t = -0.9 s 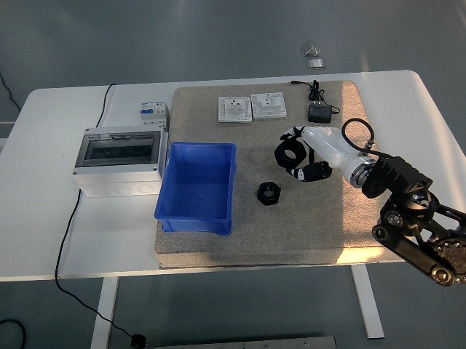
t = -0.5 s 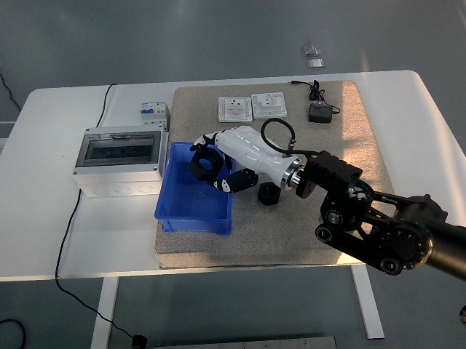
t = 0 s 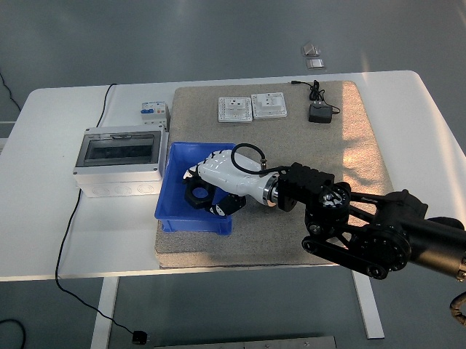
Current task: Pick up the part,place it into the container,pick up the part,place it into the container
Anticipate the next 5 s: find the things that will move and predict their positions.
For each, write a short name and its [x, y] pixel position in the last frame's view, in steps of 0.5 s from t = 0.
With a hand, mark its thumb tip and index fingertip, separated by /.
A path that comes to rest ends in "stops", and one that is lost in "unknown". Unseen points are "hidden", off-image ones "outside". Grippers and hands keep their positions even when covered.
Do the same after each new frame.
black hex nut: [199, 193] [190, 208] [186, 209] [183, 210] stops
small black hex nut: hidden hidden hidden [269, 193] [268, 194] [267, 183] [226, 181] [199, 194] [199, 196] [210, 196] [208, 197]
white five-fingered robot hand: [206, 208]/[185, 180] [212, 203]/[191, 184] [246, 199]/[230, 171] [266, 202]/[254, 167] [262, 206]/[254, 172] [259, 193]/[254, 170] [221, 193]/[214, 172] [196, 209]/[185, 185] [198, 203]/[183, 176] [225, 172]/[215, 135] [328, 136]/[330, 109]

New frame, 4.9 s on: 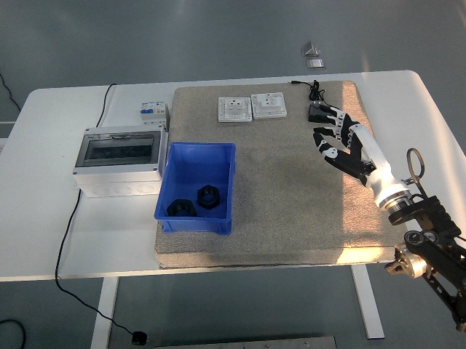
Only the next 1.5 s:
white five-fingered robot hand: [315, 134]/[319, 106] [378, 144]/[372, 118] [404, 148]/[394, 124] [405, 145]/[392, 122]

